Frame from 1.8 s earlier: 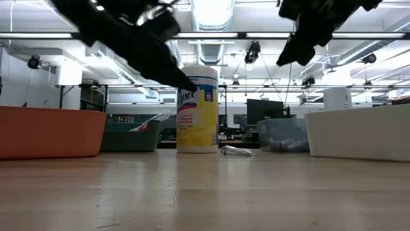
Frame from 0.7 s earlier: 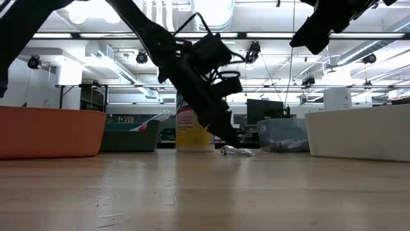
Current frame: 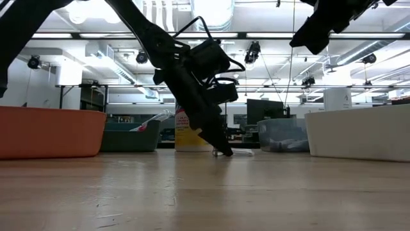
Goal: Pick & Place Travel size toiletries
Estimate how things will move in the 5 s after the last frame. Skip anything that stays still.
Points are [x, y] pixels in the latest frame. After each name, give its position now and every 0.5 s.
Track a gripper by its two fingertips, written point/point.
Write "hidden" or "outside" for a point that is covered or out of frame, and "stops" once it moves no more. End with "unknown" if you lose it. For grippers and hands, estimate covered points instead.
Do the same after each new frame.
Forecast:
small clear-wrapped toiletry: [234, 152] [224, 107] [189, 51] [150, 44] [110, 51] [88, 59] [71, 69] [59, 81] hidden hidden hidden
robot's left gripper: [231, 151]/[232, 152] [225, 112]/[225, 112] [191, 40]/[191, 37] [136, 34]/[135, 31] [102, 49]/[100, 45] [89, 47]/[88, 43] [59, 78]/[59, 74] [49, 88]/[51, 84] [56, 87]/[60, 78] [78, 72]/[79, 62] [102, 39]/[93, 28]
robot's right gripper: [294, 40]/[291, 45] [298, 42]/[293, 46] [314, 54]/[309, 58] [318, 64]/[313, 67] stops

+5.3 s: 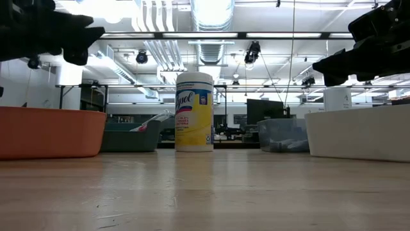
robot's left gripper: [100, 37]/[90, 27] [102, 50]/[93, 46] [102, 59]/[93, 55] [95, 63]/[83, 59] stops

